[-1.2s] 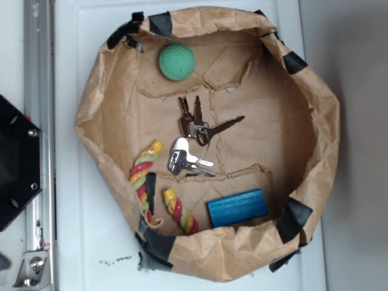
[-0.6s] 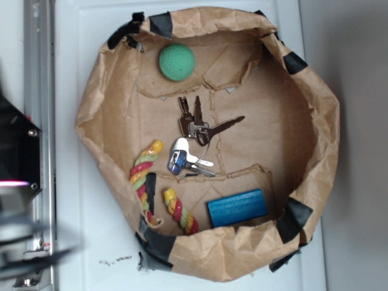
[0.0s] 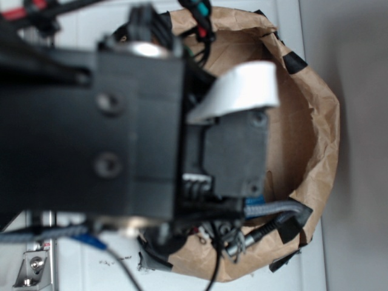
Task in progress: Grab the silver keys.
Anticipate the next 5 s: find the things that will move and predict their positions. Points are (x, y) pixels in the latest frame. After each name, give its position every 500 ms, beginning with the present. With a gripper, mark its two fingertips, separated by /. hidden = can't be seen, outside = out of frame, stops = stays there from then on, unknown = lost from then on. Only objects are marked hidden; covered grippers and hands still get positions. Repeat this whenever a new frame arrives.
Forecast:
silver keys: hidden hidden hidden hidden hidden (196, 138) (196, 138) (196, 138) (198, 145) (199, 153) (199, 154)
black robot gripper: (158, 112)/(162, 167) (174, 120)/(180, 172) (177, 121)/(183, 173) (184, 115)/(191, 165) (192, 109)/(199, 158) (198, 107)/(206, 152) (198, 109)/(207, 154) (199, 110)/(208, 155) (199, 119)/(207, 163) (199, 130)/(204, 165) (200, 140)/(203, 157)

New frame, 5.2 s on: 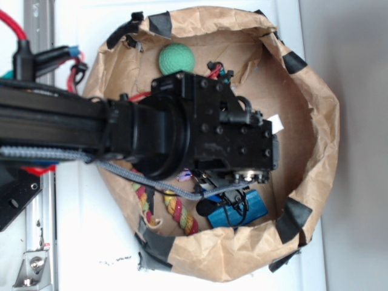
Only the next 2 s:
silver keys: (199, 154) (224, 160) (198, 95) hidden hidden
black robot gripper: (201, 144)/(203, 155) (223, 140)/(226, 151) (198, 82)/(203, 90) (206, 80)/(212, 89) (212, 78)/(217, 88)

